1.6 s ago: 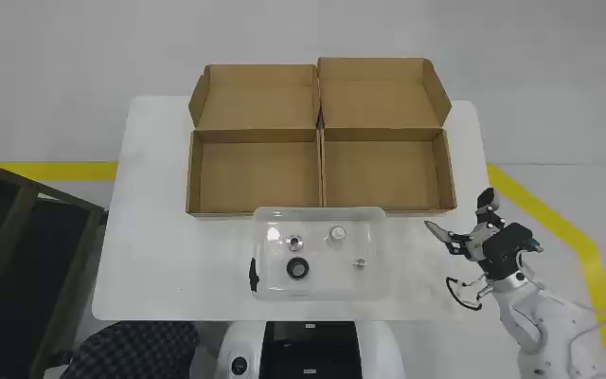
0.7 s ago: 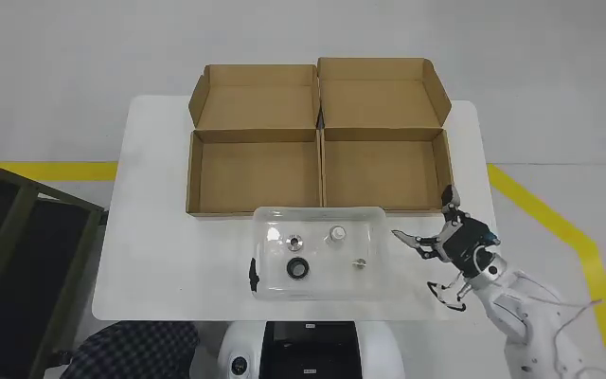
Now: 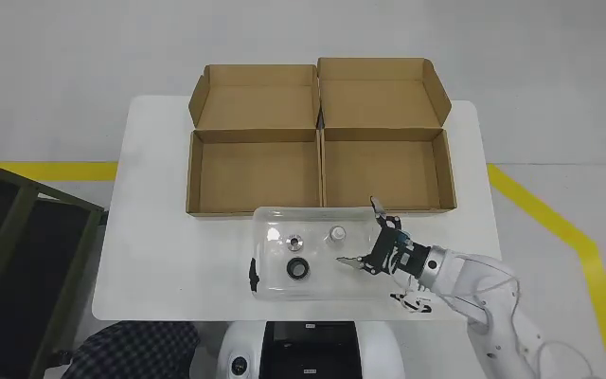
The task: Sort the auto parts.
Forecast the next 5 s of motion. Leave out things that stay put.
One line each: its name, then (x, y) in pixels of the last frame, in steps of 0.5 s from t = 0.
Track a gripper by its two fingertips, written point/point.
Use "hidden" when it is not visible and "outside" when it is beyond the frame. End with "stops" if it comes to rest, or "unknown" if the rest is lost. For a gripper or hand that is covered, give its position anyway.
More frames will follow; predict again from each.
white spray bottle: (336, 235) (336, 235) (336, 235) (334, 236) (330, 241) (328, 241) (356, 212) (389, 188) (393, 180) (380, 175) (368, 171)
robot's right gripper: (337, 262)/(365, 200) (323, 275)/(342, 212) (323, 275)/(339, 213) (322, 258)/(333, 220) (321, 247)/(326, 230) (316, 249)/(322, 228) (342, 221)/(349, 198) (388, 186)/(395, 166) (390, 185)/(395, 165) (364, 165)/(375, 152) (354, 161)/(368, 151)

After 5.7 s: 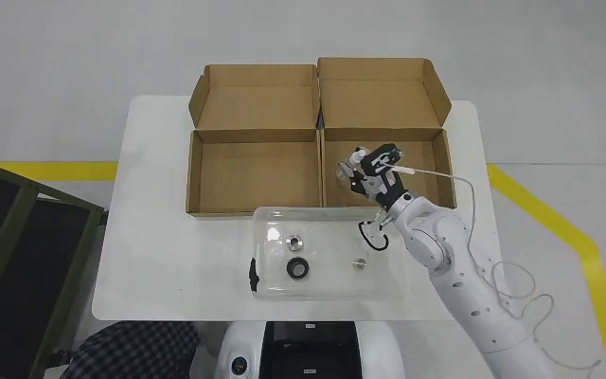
robot's right gripper: (339, 162)/(353, 153) (337, 163)/(350, 155) (332, 170)/(356, 153) (327, 182)/(374, 143) (317, 242)/(350, 181) (332, 278)/(352, 213) (346, 286)/(357, 223) (355, 282)/(360, 224) (355, 279)/(356, 234) (352, 278)/(351, 241) (357, 276)/(356, 244)

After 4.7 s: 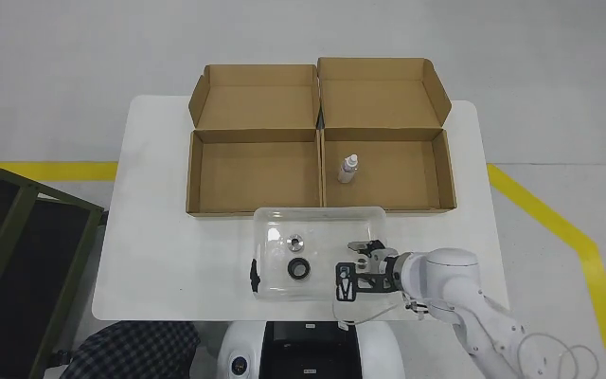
small glass bottle with silver cap: (360, 263) (361, 263) (359, 263) (340, 253) (320, 243) (334, 221) (356, 196) (367, 189) (360, 190) (363, 186) (383, 176)
robot's right gripper: (356, 277)/(354, 241) (357, 274)/(356, 247) (353, 265)/(353, 257) (333, 265)/(334, 256) (311, 248)/(312, 237) (318, 226)/(320, 214) (350, 198)/(352, 187) (364, 192)/(366, 180) (355, 193)/(358, 181) (356, 187)/(361, 178) (375, 175)/(381, 167)

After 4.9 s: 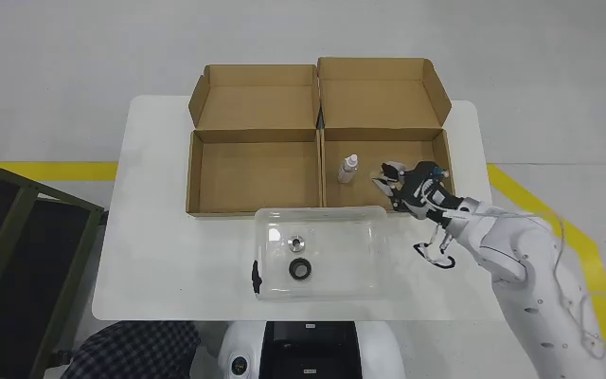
robot's right gripper: (373, 178)/(379, 170) (377, 169)/(382, 161) (370, 172)/(375, 165) (366, 175)/(371, 169) (366, 175)/(370, 168) (361, 176)/(373, 157) (366, 179)/(382, 152) (345, 222)/(357, 188) (326, 257)/(332, 220) (320, 273)/(322, 235) (316, 280)/(315, 245)

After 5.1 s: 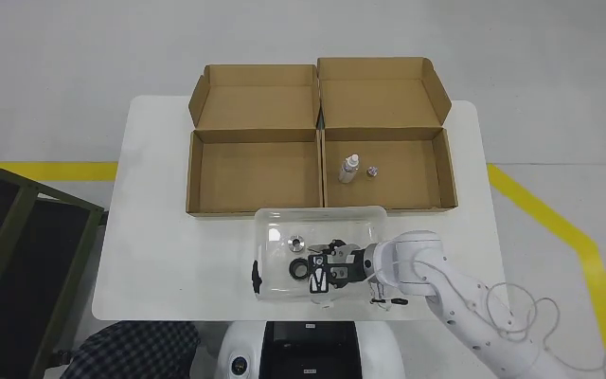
black cylindrical sleeve: (300, 269) (300, 269) (299, 269) (298, 269) (298, 265) (308, 249) (321, 227) (327, 217) (333, 206) (328, 196) (315, 187)
robot's right gripper: (314, 281)/(313, 246) (307, 288)/(304, 251) (299, 289)/(295, 252) (296, 284)/(292, 257) (297, 282)/(294, 254) (307, 264)/(306, 234) (314, 241)/(317, 208) (324, 226)/(328, 191) (330, 220)/(335, 185) (314, 219)/(320, 185) (297, 203)/(305, 174)

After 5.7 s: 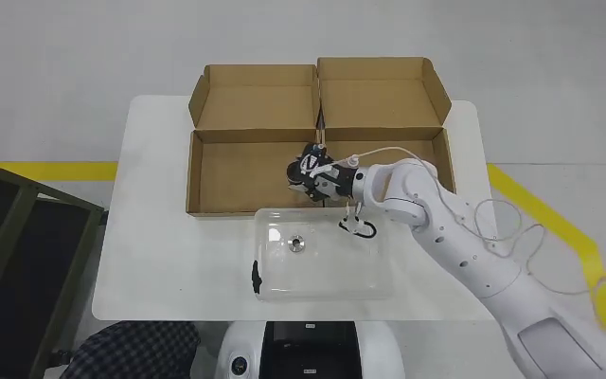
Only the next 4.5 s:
black cylindrical sleeve: (298, 174) (297, 179) (297, 182) (296, 186) stops
robot's right gripper: (290, 187)/(300, 163) (290, 191)/(299, 169) (291, 194)/(300, 172) (291, 196)/(299, 174) (289, 198)/(299, 172) (284, 199)/(293, 167) (279, 247)/(285, 207) (281, 259)/(285, 223) (287, 259)/(290, 224) (290, 259)/(293, 226)

